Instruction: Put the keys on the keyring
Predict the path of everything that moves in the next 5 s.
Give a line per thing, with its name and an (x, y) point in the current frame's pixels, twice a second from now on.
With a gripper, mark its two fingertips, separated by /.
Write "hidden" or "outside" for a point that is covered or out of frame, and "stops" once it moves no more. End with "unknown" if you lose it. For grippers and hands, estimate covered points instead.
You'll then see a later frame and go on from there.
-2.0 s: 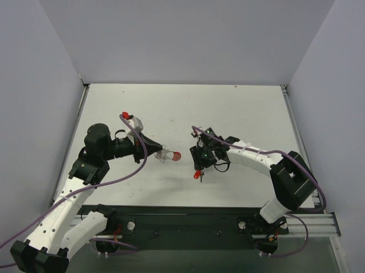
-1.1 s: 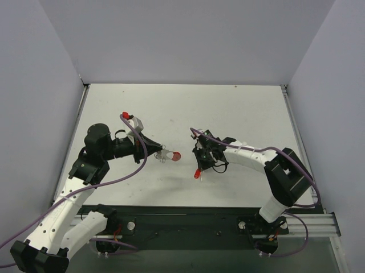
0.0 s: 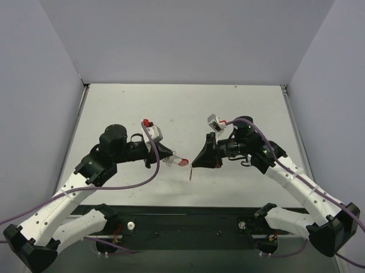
metal keyring holder with red handle: (176, 160) (185, 167) (175, 172) (186, 177) (187, 173) (187, 172) (187, 172) (187, 173) (186, 174) stops
key with red tag: (191, 173) (188, 165) (193, 160) (188, 163) (188, 165) stops
robot's left gripper: (172, 153)/(172, 153) (181, 159)/(181, 159) (177, 161)/(177, 161) (184, 166)/(184, 166) stops
robot's right gripper: (192, 163)/(192, 163) (189, 158)/(189, 158) (194, 153)/(194, 153) (189, 157)/(189, 157) (189, 159)/(189, 159) (189, 159)/(189, 159) (189, 159)/(189, 159) (188, 161)/(188, 161) stops

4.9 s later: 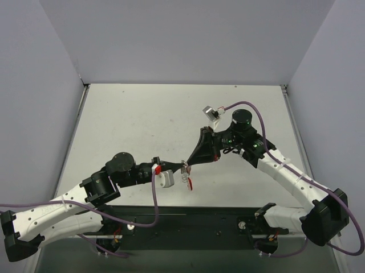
metal keyring holder with red handle: (186, 176) (180, 173) (177, 171) (181, 173) (194, 185) (186, 183) (186, 182) (192, 187) (192, 187) (190, 186) (187, 185)
key with red tag: (189, 169) (184, 163) (188, 158) (198, 160) (195, 177) (196, 181) (193, 179) (190, 179) stops
robot's left gripper: (184, 164)/(184, 164) (182, 161)/(182, 161) (177, 160)/(177, 160) (179, 161)/(179, 161) (189, 173)/(189, 173) (186, 174)/(186, 174) (189, 175)/(189, 175) (190, 176)/(190, 176) (187, 175)/(187, 175) (187, 173)/(187, 173) (186, 171)/(186, 171)
robot's right gripper: (188, 164)/(188, 164) (184, 159)/(184, 159) (195, 150)/(195, 150) (195, 158)/(195, 158) (195, 171)/(195, 171) (196, 173)/(196, 173) (193, 174)/(193, 174) (190, 173)/(190, 173) stops

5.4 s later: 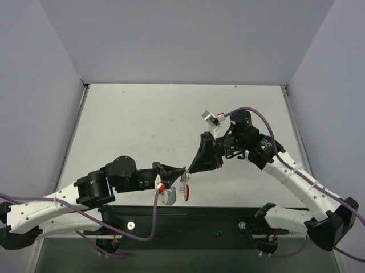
metal keyring holder with red handle: (185, 184) (185, 181) (185, 172) (181, 170) (181, 168) (178, 164) (178, 164) (177, 165) (175, 161) (175, 160) (169, 161)
key with red tag: (188, 176) (187, 173) (187, 170) (186, 168) (185, 167) (183, 165) (179, 156) (179, 156) (179, 156) (188, 181) (204, 203)
robot's left gripper: (185, 170)/(185, 170) (185, 166)/(185, 166) (184, 162)/(184, 162) (182, 159)/(182, 159) (180, 157)/(180, 157) (175, 152)/(175, 152) (172, 149)/(172, 149) stops
robot's right gripper: (189, 171)/(189, 171) (188, 170)/(188, 170) (187, 168)/(187, 168) (186, 165)/(186, 165) (184, 163)/(184, 163) (186, 164)/(186, 164) (188, 166)/(188, 166) (191, 162)/(193, 151) (184, 161)/(188, 148) (178, 155)/(183, 143) (180, 152)/(186, 141)

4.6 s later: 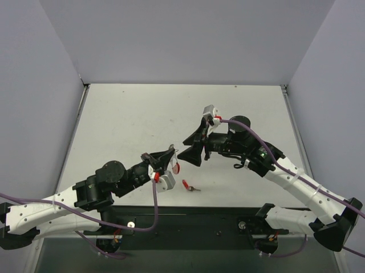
metal keyring holder with red handle: (175, 160) (167, 161) (161, 164) (159, 166) (166, 165) (167, 170) (159, 174) (155, 174) (153, 175) (155, 175) (157, 175)
key with red tag: (190, 187) (207, 207) (212, 213) (212, 213) (212, 213) (212, 213) (209, 212) (207, 212) (203, 211) (201, 212) hidden
robot's left gripper: (174, 150)/(174, 150) (167, 149)/(167, 149) (157, 151)/(157, 151) (158, 155)/(158, 155) (161, 151)/(161, 151) (157, 164)/(157, 164) (155, 165)/(155, 165) (153, 162)/(153, 162) stops
robot's right gripper: (178, 154)/(182, 143) (185, 154)/(192, 145) (196, 189)/(207, 183) (206, 204)/(219, 201) (207, 203)/(218, 203) (209, 209)/(219, 208) (212, 210)/(221, 210) (212, 210)/(212, 210) (203, 202)/(203, 202) (199, 204)/(214, 202) (197, 212)/(207, 210)

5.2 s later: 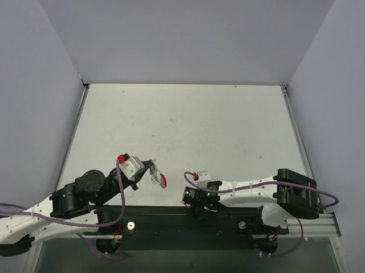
metal keyring holder with red handle: (158, 175) (159, 171) (157, 171) (157, 173) (163, 167) (170, 163) (169, 164) (169, 164) (168, 164) (167, 164) (168, 168)
key with red tag: hidden (195, 210) hidden hidden (210, 181) (210, 181) (210, 181) hidden hidden (200, 173) (198, 173)
robot's left gripper: (153, 162)/(153, 162) (152, 161)/(152, 161) (152, 161)/(152, 161) (152, 161)/(152, 161) (160, 159)/(160, 159) (163, 151)/(163, 151) stops
robot's right gripper: (197, 212)/(205, 211) (201, 212)/(201, 212) (201, 202)/(201, 202) (204, 177)/(212, 177) (200, 162)/(213, 160) (195, 180)/(204, 178) (201, 183)/(208, 183) (205, 185)/(208, 185) (209, 180)/(209, 180) (207, 174)/(207, 174) (199, 175)/(199, 175)

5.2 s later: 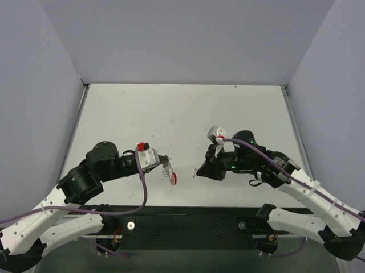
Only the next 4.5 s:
metal keyring holder with red handle: (169, 171) (173, 181) (180, 185) (185, 184) (188, 186) (187, 188) (184, 182) (183, 180) (184, 183) (186, 186)
key with red tag: (195, 173) (194, 185) (192, 185) (190, 182) stops
robot's left gripper: (168, 159)/(168, 159) (174, 170)/(174, 170) (182, 172)/(182, 172) (187, 174)/(187, 174) (186, 176)/(186, 176) (187, 175)/(187, 175) (185, 169)/(185, 169) (182, 168)/(182, 168) (184, 176)/(184, 176) (185, 175)/(185, 175)
robot's right gripper: (196, 172)/(196, 172) (194, 184)/(194, 184) (194, 182)/(194, 182) (191, 180)/(191, 180) stops

